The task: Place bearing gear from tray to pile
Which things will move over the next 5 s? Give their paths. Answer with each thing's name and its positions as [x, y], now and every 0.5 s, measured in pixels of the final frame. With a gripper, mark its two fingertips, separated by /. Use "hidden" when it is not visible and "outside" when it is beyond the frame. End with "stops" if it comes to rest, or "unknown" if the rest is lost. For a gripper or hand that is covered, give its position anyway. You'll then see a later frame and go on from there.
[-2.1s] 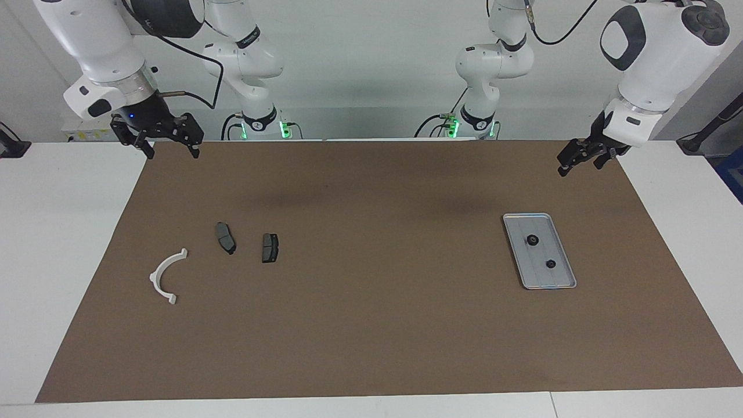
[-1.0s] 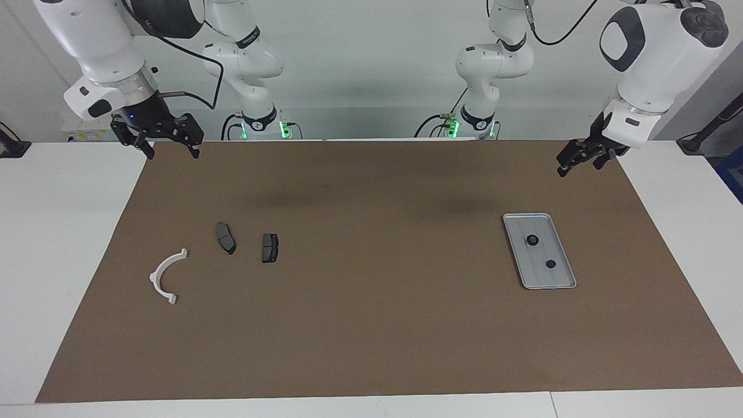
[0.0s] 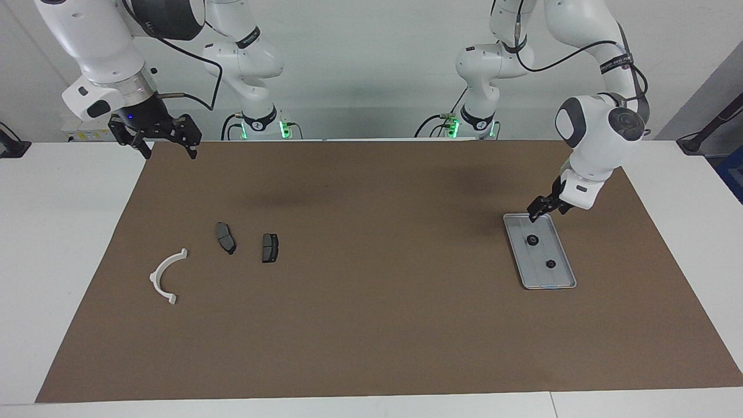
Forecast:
larger black bearing gear: [532, 240] [532, 240] [532, 240] [532, 240] [525, 237] [468, 239] [403, 252] [404, 258] stops
robot's left gripper: [533, 221]/[560, 213] [522, 240]/[544, 231] [523, 244]/[543, 235] [528, 243]/[538, 239] [531, 238]/[540, 234] [464, 240]/[472, 234] [402, 256]/[411, 250] [401, 262]/[409, 255] [402, 269]/[419, 252] [466, 265]/[490, 247] [522, 265]/[547, 257]
robot's right gripper: [150, 156]/[192, 156] [150, 157]/[192, 157] [151, 159]/[193, 159] [152, 160]/[194, 160] [152, 161]/[194, 161] [152, 167]/[194, 167] [168, 187]/[210, 186] [171, 194]/[212, 193] [173, 200]/[214, 198] [215, 215]/[253, 215] [316, 232]/[350, 230]

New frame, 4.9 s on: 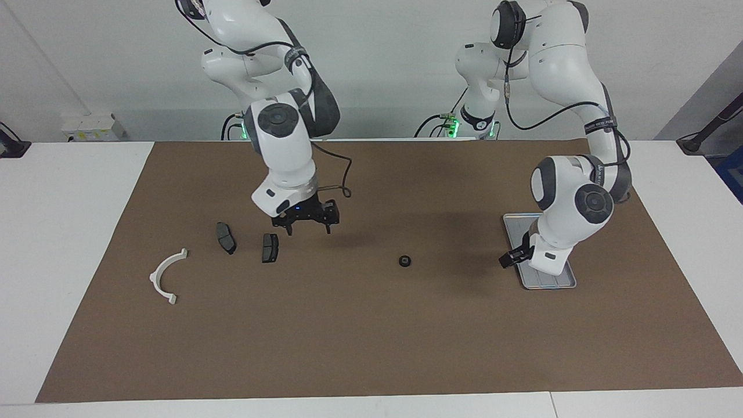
larger black bearing gear: [404, 260] [404, 260] [404, 260] [404, 260] [404, 260] [404, 260] [404, 260] [407, 261] [407, 261] [405, 262] [370, 267]
smaller black bearing gear: hidden [550, 264] [550, 264] [550, 264] [550, 264] [549, 265] [549, 265] [548, 262] [549, 258] [544, 255] [495, 254]
robot's left gripper: [512, 265]/[538, 255] [529, 265]/[555, 260] [535, 264]/[559, 259] [539, 265]/[557, 261] [543, 264]/[553, 262] [546, 264]/[553, 262] [546, 264]/[553, 262] [545, 260]/[553, 258] [547, 256]/[554, 254] [533, 255]/[539, 252] [499, 254]/[504, 249]
robot's right gripper: [300, 233]/[335, 232] [357, 225]/[389, 223] [376, 244]/[409, 244] [379, 259]/[412, 258] [394, 258]/[426, 256] [393, 260]/[425, 258] [395, 263]/[424, 261] [402, 265]/[417, 264] [403, 265]/[415, 265] [394, 267]/[406, 266] [366, 270]/[378, 269]

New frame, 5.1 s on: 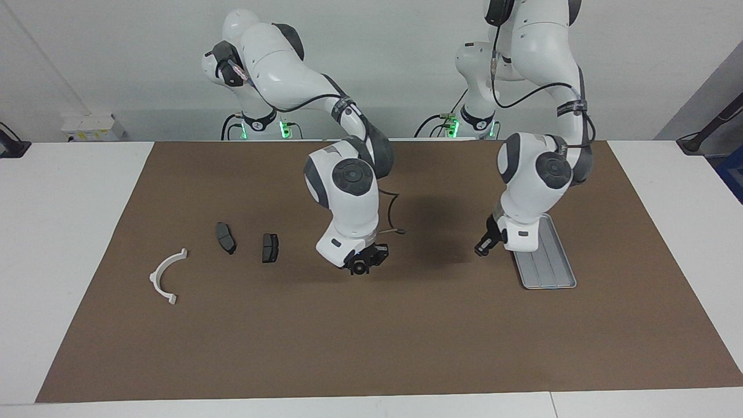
larger black bearing gear: [360, 268] [301, 274] [229, 268] [209, 265] [212, 265] [207, 265] [208, 268] [211, 271] stops
smaller black bearing gear: [481, 253] [411, 242] [389, 247] [383, 246] [382, 248] [384, 251] stops
robot's left gripper: [480, 254]/[485, 248] [405, 243]/[410, 238] [393, 252]/[398, 247] [386, 250]/[391, 246] [384, 254]/[389, 250] [381, 258]/[393, 247] [421, 255]/[438, 234] [512, 217]/[532, 198] [564, 174]/[588, 159] [570, 169]/[597, 158] [570, 169]/[601, 161]
robot's right gripper: [354, 272]/[367, 271] [291, 278]/[304, 275] [219, 271]/[233, 266] [206, 270]/[219, 265] [209, 268]/[221, 263] [202, 271]/[215, 266] [205, 277]/[218, 272] [207, 280]/[219, 275] [200, 281]/[227, 270] [251, 259]/[280, 252] [320, 234]/[349, 230]

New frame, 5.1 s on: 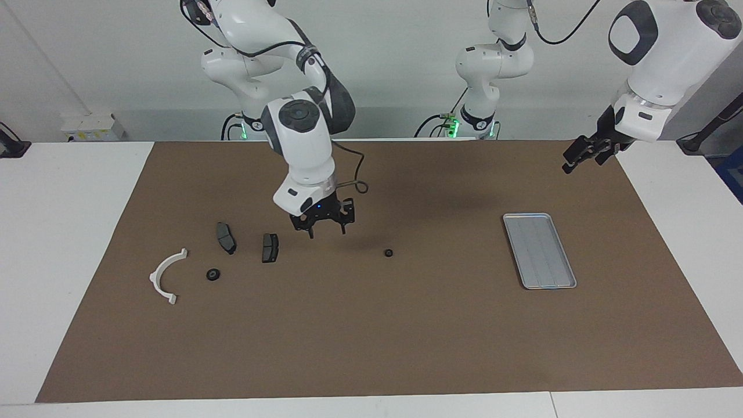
smaller black bearing gear: [389, 252] [389, 252] [389, 252] [389, 252] [389, 252] [389, 252] [389, 252] [389, 252] [386, 253] [352, 260] [301, 268]
robot's right gripper: [341, 227]/[370, 224] [373, 233]/[399, 231] [372, 247]/[399, 245] [374, 250]/[400, 248] [374, 251]/[400, 249] [376, 253]/[401, 250] [375, 255]/[401, 253] [378, 257]/[396, 256] [385, 257]/[393, 256] [351, 267]/[359, 265] [287, 271]/[296, 269]

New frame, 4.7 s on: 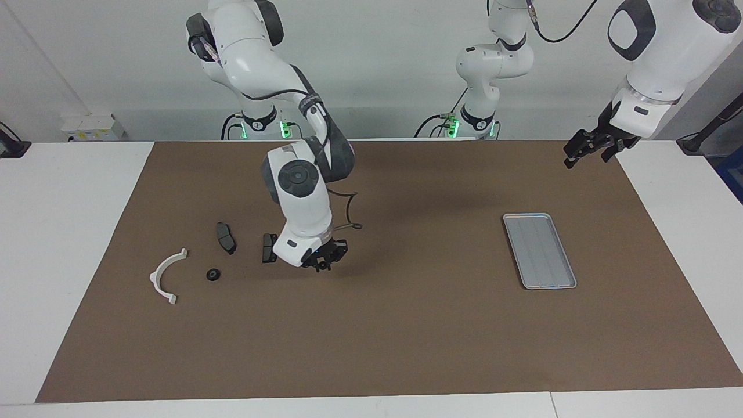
smaller black bearing gear: [323, 266] [282, 269] [250, 269] [244, 269] stops
robot's right gripper: [320, 270]/[329, 268] [260, 274]/[269, 271] [240, 272]/[248, 269] [241, 273]/[249, 270] [238, 274]/[246, 271] [227, 275]/[256, 265] [218, 248]/[252, 242] [186, 183]/[227, 179] [184, 150]/[225, 147] [164, 146]/[205, 144] [165, 146]/[205, 144]

